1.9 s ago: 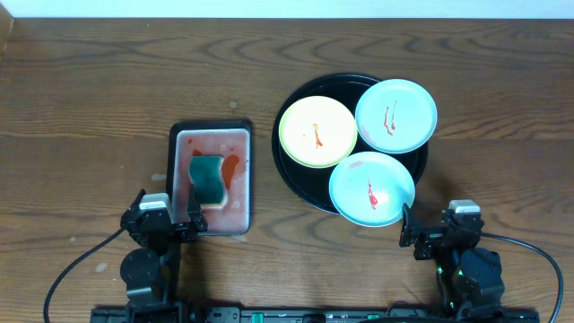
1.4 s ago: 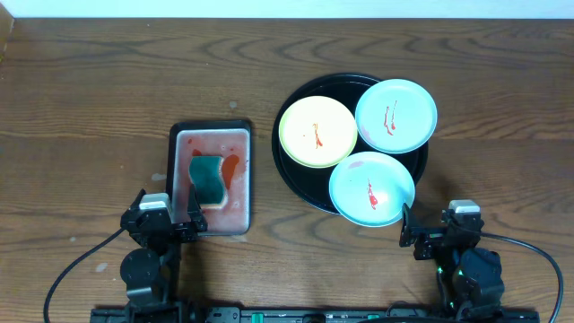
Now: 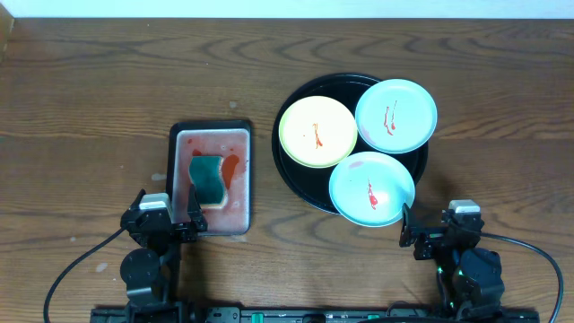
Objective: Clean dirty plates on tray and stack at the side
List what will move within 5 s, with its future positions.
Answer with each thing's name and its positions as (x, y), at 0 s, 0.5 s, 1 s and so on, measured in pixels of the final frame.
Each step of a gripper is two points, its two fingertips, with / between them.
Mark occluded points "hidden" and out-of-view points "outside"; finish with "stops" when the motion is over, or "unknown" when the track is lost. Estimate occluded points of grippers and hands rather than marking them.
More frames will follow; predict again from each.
robot's left gripper: (145, 191)/(191, 187) (145, 191)/(191, 187) (145, 191)/(191, 187) (145, 191)/(191, 187) (145, 191)/(191, 187) (183, 185)/(222, 192) (170, 184)/(212, 181) (195, 171)/(237, 172) (201, 179)/(238, 180) (196, 178)/(223, 176) (200, 175)/(223, 174)
robot's right gripper: (405, 206)/(450, 204) (405, 206)/(450, 204) (405, 207)/(451, 203) (395, 209)/(436, 206) (376, 217)/(407, 209) (378, 189)/(419, 180) (386, 171)/(432, 162) (392, 182)/(438, 173) (394, 186)/(441, 177) stops

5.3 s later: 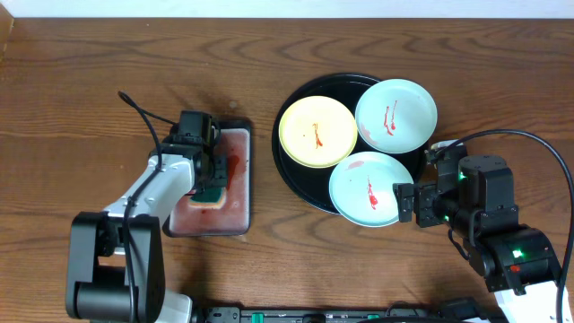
green and yellow sponge: (207, 180) (207, 181) (224, 174) (267, 151) (310, 127) (318, 134) (317, 133) stops
robot's left gripper: (203, 176)/(219, 175) (207, 176)/(210, 176) (205, 158)/(207, 158) (258, 132)/(261, 132) (316, 114)/(318, 114) (321, 126)/(323, 126) (318, 126)/(320, 126) (314, 130)/(316, 130) stops
robot's right gripper: (394, 187)/(441, 179) (394, 187)/(441, 179) (394, 186)/(441, 179) (414, 178)/(440, 179) (414, 176)/(446, 179) (414, 179)/(447, 182) (413, 180)/(446, 183) (376, 141)/(396, 143) (344, 136)/(359, 139) (345, 134)/(357, 137) (349, 141)/(349, 141)

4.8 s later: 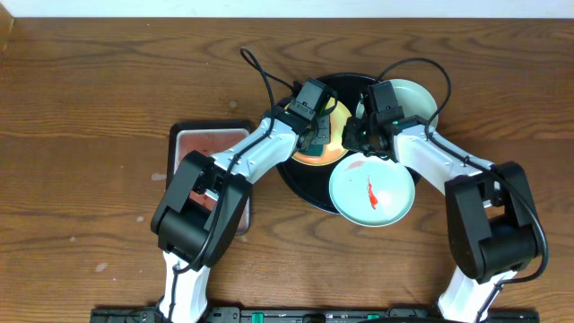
green and yellow sponge: (315, 135) (313, 130) (310, 126) (303, 128) (294, 132) (298, 136) (306, 138) (311, 137) (310, 133) (300, 129) (288, 128)
robot's left gripper: (313, 130)/(316, 130) (321, 124)/(324, 124) (315, 118)/(317, 117) (295, 126)/(298, 125) (283, 125)/(286, 125) (297, 130)/(300, 130) (309, 132)/(311, 133) (317, 133)/(319, 133) (313, 125)/(315, 126) (300, 125)/(302, 125) (281, 122)/(283, 122)
robot's right gripper: (344, 137)/(354, 140) (348, 140)/(348, 140) (344, 142)/(344, 142) stops

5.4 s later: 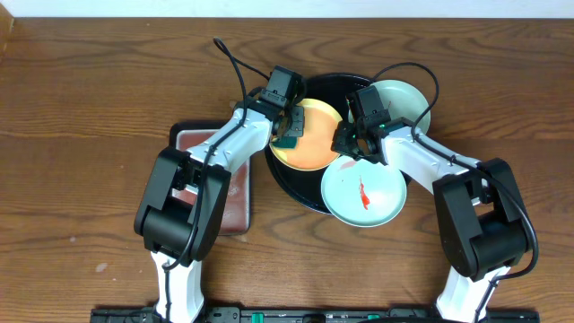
green and yellow sponge: (287, 128) (297, 133) (307, 136) (307, 135) (302, 131) (305, 126) (311, 123) (302, 130) (302, 132) (304, 125) (269, 127)
robot's left gripper: (287, 122)/(289, 122) (300, 127)/(303, 127) (314, 132)/(316, 132) (299, 128)/(302, 129) (283, 125)/(285, 125) (313, 124)/(315, 125) (310, 110)/(312, 111) (290, 115)/(292, 116) (296, 132)/(298, 132) (316, 121)/(319, 122) (275, 94)/(278, 95)

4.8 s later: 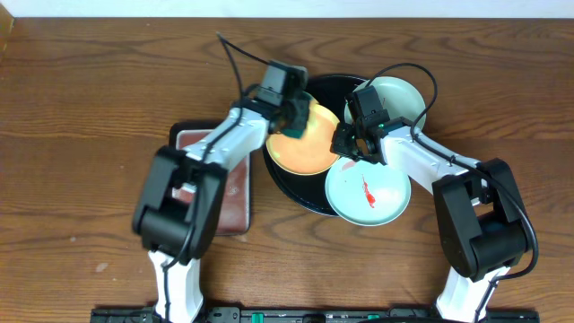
green and yellow sponge: (297, 117) (228, 142) (222, 156) (217, 171) (214, 177) stops
yellow plate: (303, 139) (304, 139) (305, 140) (306, 141) (316, 134) (335, 125) (348, 109) (343, 97) (343, 103) (362, 98) (381, 92)
robot's left gripper: (300, 110)/(303, 111) (220, 126)/(223, 127) (199, 162)/(202, 161) (184, 158)/(211, 152) (167, 150)/(203, 142) stops
robot's right gripper: (340, 147)/(340, 147) (340, 147)/(340, 147) (340, 148)/(340, 148) (340, 148)/(340, 148) (354, 134)/(354, 134) (387, 109)/(387, 109) (371, 95)/(371, 95) (356, 83)/(356, 83) (354, 88)/(354, 88) (354, 91)/(354, 91) (378, 96)/(378, 96)

